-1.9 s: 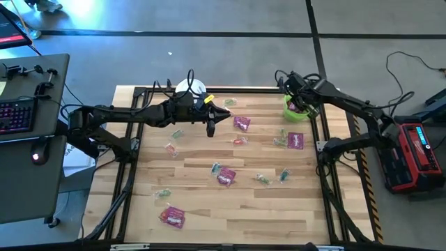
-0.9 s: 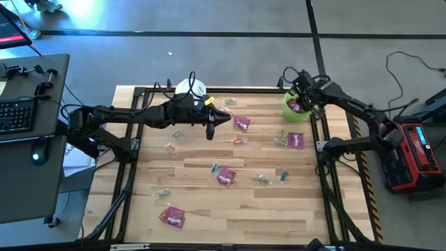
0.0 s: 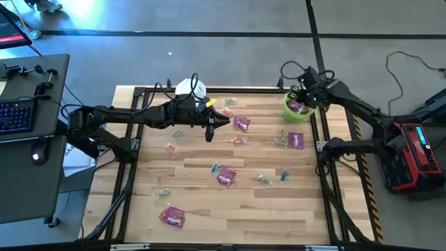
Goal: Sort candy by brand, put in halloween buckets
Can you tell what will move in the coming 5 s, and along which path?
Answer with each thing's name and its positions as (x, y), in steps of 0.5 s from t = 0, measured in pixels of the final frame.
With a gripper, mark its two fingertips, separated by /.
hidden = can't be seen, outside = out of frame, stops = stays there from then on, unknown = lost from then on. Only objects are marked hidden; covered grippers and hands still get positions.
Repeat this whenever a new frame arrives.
purple candy packet: (242, 123) (242, 123) (242, 123) (242, 123) (242, 123) (242, 123) (242, 123) (243, 123) (243, 123) (243, 131) (242, 141)
robot's left gripper: (230, 119)/(230, 121) (227, 123)/(228, 125) (221, 129)/(221, 131) (225, 126)/(226, 128) (233, 119)/(235, 125) (235, 120)/(237, 127) (237, 119)/(237, 127) (237, 120)/(238, 127) (237, 123)/(237, 127) (236, 125)/(236, 125) (238, 129)/(238, 129)
robot's right gripper: (299, 101)/(304, 103) (289, 103)/(289, 103) (271, 121)/(271, 121) (271, 124)/(271, 124) (270, 124)/(270, 124) (270, 125)/(270, 125) (269, 126)/(269, 126) (269, 126)/(269, 126) (269, 126)/(269, 126) (268, 132)/(268, 132) (263, 133)/(263, 133)

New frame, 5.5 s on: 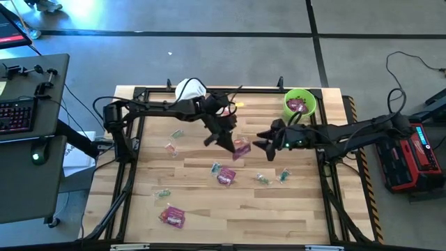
purple candy packet: (241, 151) (240, 153) (243, 151) (250, 147) (265, 134) (285, 115) (295, 104) (295, 104) (296, 106) stops
robot's left gripper: (234, 153)/(234, 153) (234, 152)/(234, 152) (236, 151)/(236, 151) (241, 148)/(240, 148) (252, 131)/(250, 135) (253, 129)/(252, 134) (253, 132)/(252, 137) (253, 132)/(252, 136) (253, 132)/(252, 136) (253, 135)/(252, 140) (252, 136)/(251, 141)
robot's right gripper: (253, 142)/(257, 136) (250, 150)/(250, 143) (244, 153)/(243, 149) (245, 150)/(245, 150) (259, 138)/(259, 137) (286, 109)/(286, 109) (298, 101)/(298, 101) (295, 101)/(296, 102) (297, 94)/(305, 95) (294, 100)/(295, 100) (294, 104)/(294, 104)

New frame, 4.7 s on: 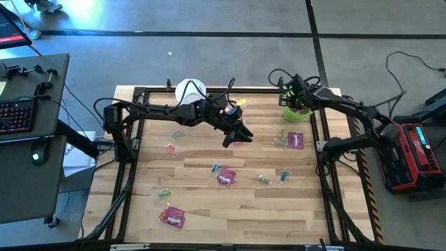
purple candy packet: (174, 217) (174, 217) (174, 217) (174, 217) (174, 217) (174, 217) (174, 217) (174, 217) (174, 217) (173, 216) (184, 194)
robot's left gripper: (253, 136)/(252, 140) (252, 136)/(251, 141) (250, 131)/(249, 136) (238, 126)/(237, 132) (220, 127)/(219, 133) (187, 163)/(185, 169) (165, 197)/(163, 202) (170, 207)/(167, 216) (176, 207)/(173, 218) (173, 211)/(171, 217) (170, 206)/(170, 207)
robot's right gripper: (293, 103)/(294, 103) (294, 105)/(294, 105) (298, 104)/(298, 104) (293, 98)/(293, 98) (289, 91)/(289, 91) (286, 89)/(286, 89) (276, 98)/(276, 98) (275, 100)/(275, 100) stops

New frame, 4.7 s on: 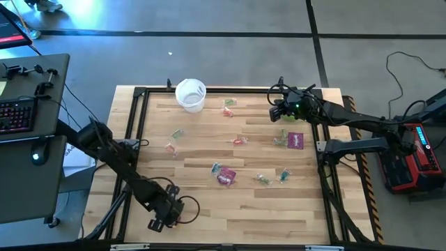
purple candy packet: (172, 216) (192, 180) (212, 144) (223, 108) (224, 100) (226, 99) (229, 99) (232, 100) (253, 100) (287, 102) (295, 104)
robot's left gripper: (171, 212)/(170, 215) (174, 195)/(174, 195) (207, 146)/(207, 146) (222, 103)/(222, 103) (221, 98)/(221, 99) (222, 102)/(222, 102) (223, 104)/(223, 104) (223, 104)/(224, 107) (224, 108)/(227, 114) (226, 112)/(228, 117) (226, 114)/(228, 119)
robot's right gripper: (274, 101)/(274, 101) (272, 104)/(272, 104) (257, 115)/(259, 113) (244, 111)/(248, 106) (235, 107)/(241, 101) (218, 102)/(226, 95) (219, 101)/(223, 97) (224, 98)/(225, 98) (253, 83)/(254, 83) (298, 86)/(299, 86) (293, 94)/(293, 94)

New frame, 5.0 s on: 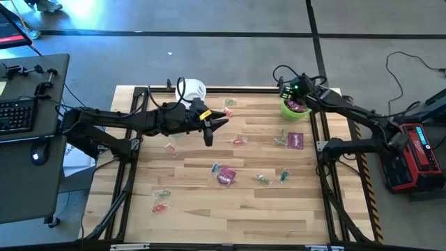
robot's right gripper: (293, 94)/(294, 94) (294, 97)/(300, 99) (298, 97)/(305, 99) (296, 105)/(297, 105) (294, 104)/(294, 104) (298, 106)/(298, 106) (292, 135)/(293, 135) (294, 152)/(296, 145) (290, 148)/(291, 142) (291, 148)/(291, 142) (291, 147)/(291, 147)

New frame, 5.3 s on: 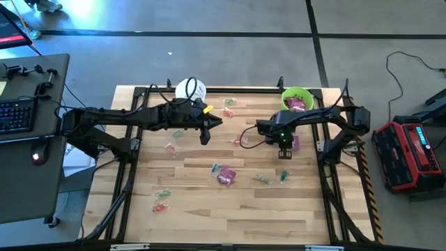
purple candy packet: (291, 142) (276, 139) (282, 121) (294, 108) (296, 105) (296, 105) (297, 106) (297, 106) (297, 105) hidden hidden
robot's left gripper: (222, 120)/(222, 122) (221, 121)/(222, 122) (221, 121)/(222, 122) (221, 121)/(222, 122) (221, 121)/(222, 122) (221, 121)/(222, 122) (221, 123)/(222, 124) (220, 127)/(220, 129) (218, 132)/(218, 133) (216, 142)/(217, 144) (217, 156)/(217, 160)
robot's right gripper: (287, 147)/(287, 146) (279, 141)/(279, 141) (281, 116)/(281, 116) (296, 96)/(296, 96) (296, 92)/(296, 92) (299, 96)/(299, 96) (296, 102)/(297, 102) (295, 95)/(295, 95) (282, 95)/(282, 95) (278, 112)/(278, 112) (277, 112)/(277, 112)

